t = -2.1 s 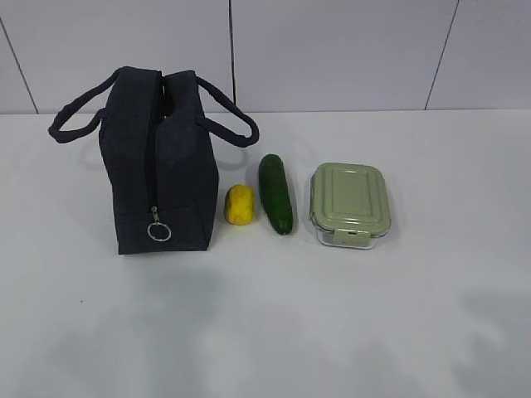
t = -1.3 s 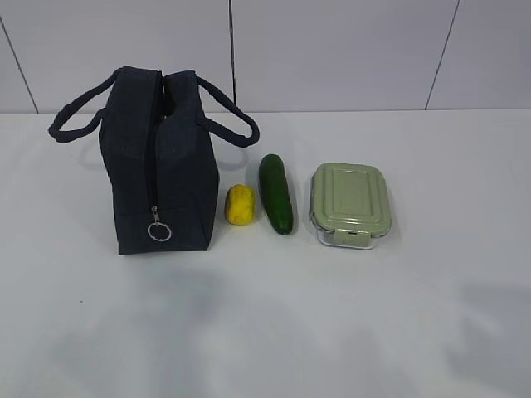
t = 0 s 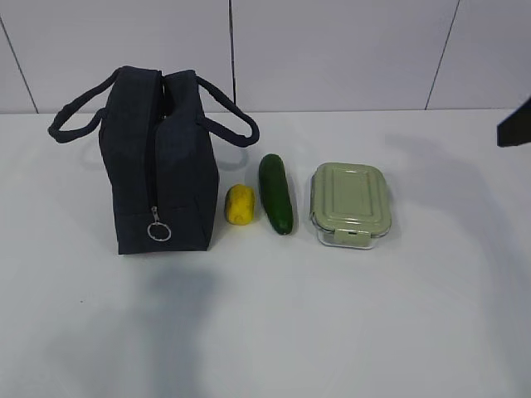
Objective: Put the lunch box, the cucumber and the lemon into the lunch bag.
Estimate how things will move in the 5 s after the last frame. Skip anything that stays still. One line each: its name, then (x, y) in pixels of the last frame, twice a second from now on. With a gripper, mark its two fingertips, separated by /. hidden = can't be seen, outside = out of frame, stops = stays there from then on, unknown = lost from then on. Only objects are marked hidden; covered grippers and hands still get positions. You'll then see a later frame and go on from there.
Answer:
robot's right gripper: (505, 146)/outside (447, 139)/(477, 158) (450, 155)/(469, 180) (445, 168)/(463, 191) (441, 156)/(463, 182) (426, 152)/(443, 178) (408, 183)/(426, 208) (391, 188)/(408, 212) (377, 183)/(395, 205) (369, 192)/(386, 214) (360, 194)/(376, 217)

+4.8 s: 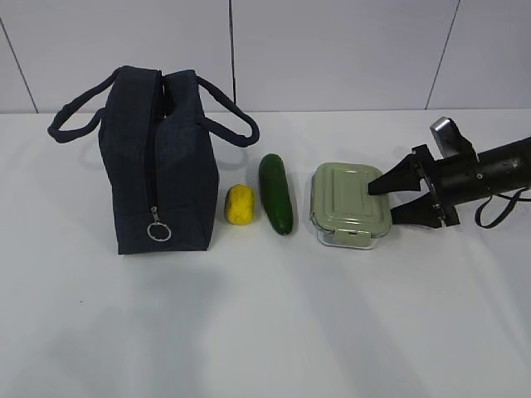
robot's right gripper: (365, 195)/(382, 218) (355, 192)/(371, 215) (355, 192)/(370, 215) (352, 196)/(367, 218) (352, 197)/(367, 218) (353, 198)/(366, 217) (353, 198)/(365, 215) stops

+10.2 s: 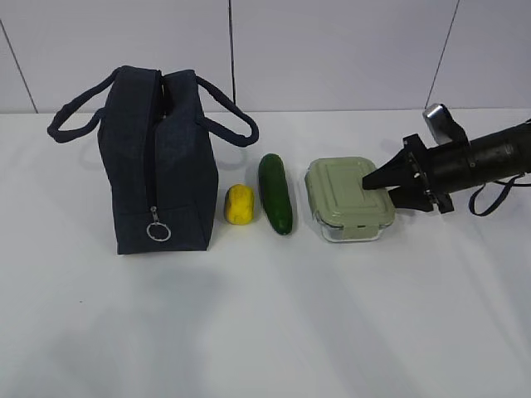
dark navy lunch bag: (158, 162) (158, 162) (158, 162) (158, 162) (158, 162) (158, 162) (159, 162) (164, 162) (154, 142) (143, 117) (143, 121)
green-lidded lunch box: (349, 198) (352, 175) (353, 142) (355, 110) (315, 98) (282, 82) (278, 71) (261, 59) (237, 53) (242, 77) (224, 96)
robot's left gripper: outside outside outside outside outside (65, 93)/(86, 90) (104, 110)/(122, 106) (136, 132)/(137, 132) (133, 90)/(134, 90) (141, 55)/(142, 54) (154, 53)/(155, 52)
robot's right gripper: (359, 189)/(371, 203) (362, 168)/(373, 183) (364, 132)/(374, 150) (366, 101)/(376, 121) (329, 88)/(338, 109) (295, 72)/(303, 96) (295, 64)/(302, 90) (276, 53)/(283, 81) (254, 44)/(260, 74) (256, 79)/(267, 103) (231, 90)/(245, 112)

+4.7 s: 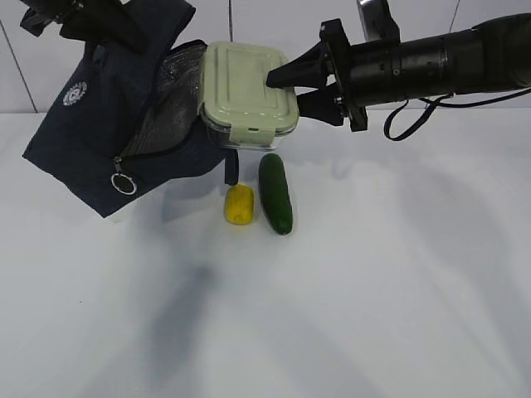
dark navy lunch bag: (133, 113) (151, 126) (153, 133) (154, 144) (153, 158) (153, 161) (154, 163) (152, 162) (150, 161) (144, 160) (138, 158)
green-lidded lunch box: (248, 95) (207, 97) (191, 106) (175, 127) (165, 152) (164, 157) (163, 160) (154, 166) (152, 168) (151, 171) (147, 171)
robot's left gripper: (144, 48)/(145, 48) (156, 55)/(157, 55) (171, 59)/(172, 58) (172, 80)/(172, 79) (179, 107)/(179, 107) (178, 111)/(179, 110) (178, 112)/(179, 111) (177, 112)/(178, 112) (174, 112)/(174, 112) (154, 112)/(155, 111) (123, 115)/(124, 115)
robot's right gripper: (260, 87)/(272, 109) (217, 87)/(231, 111) (212, 85)/(229, 106) (175, 115)/(191, 133) (171, 154)/(186, 171) (171, 158)/(187, 173) (170, 158)/(186, 174) (159, 157)/(176, 175) (156, 168)/(173, 183) (181, 161)/(201, 171) (240, 182)/(265, 184)

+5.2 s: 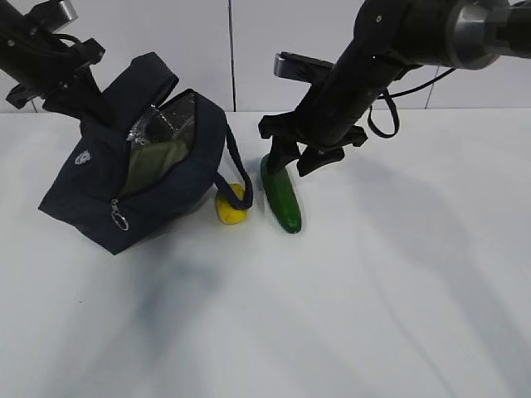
dark navy lunch bag: (136, 158) (120, 156) (108, 155) (106, 155) (106, 155) (106, 155) (112, 154) (117, 154) (122, 153) (90, 153) (75, 153)
green-lidded lunch box: (144, 170) hidden hidden hidden hidden hidden hidden hidden (131, 168) hidden hidden
green cucumber: (281, 194) (281, 194) (281, 194) (281, 194) (281, 194) (284, 184) (237, 161) (188, 137) hidden hidden hidden
robot's left gripper: (113, 121)/(114, 121) (76, 124)/(77, 124) (63, 124)/(64, 124) (63, 124)/(63, 124) (63, 124)/(63, 124) (63, 124)/(63, 124) (76, 115)/(77, 115) (89, 103)/(90, 103) (89, 103)/(90, 102) (54, 110)/(55, 109) (13, 117)/(14, 117)
robot's right gripper: (259, 178)/(285, 178) (275, 173)/(302, 172) (262, 169)/(293, 166) (256, 176)/(285, 173) (258, 193)/(287, 190) (264, 190)/(282, 188) (209, 92)/(230, 97) (140, 89)/(158, 105) (123, 92)/(153, 122) (126, 57)/(156, 82) (173, 98)/(207, 110)

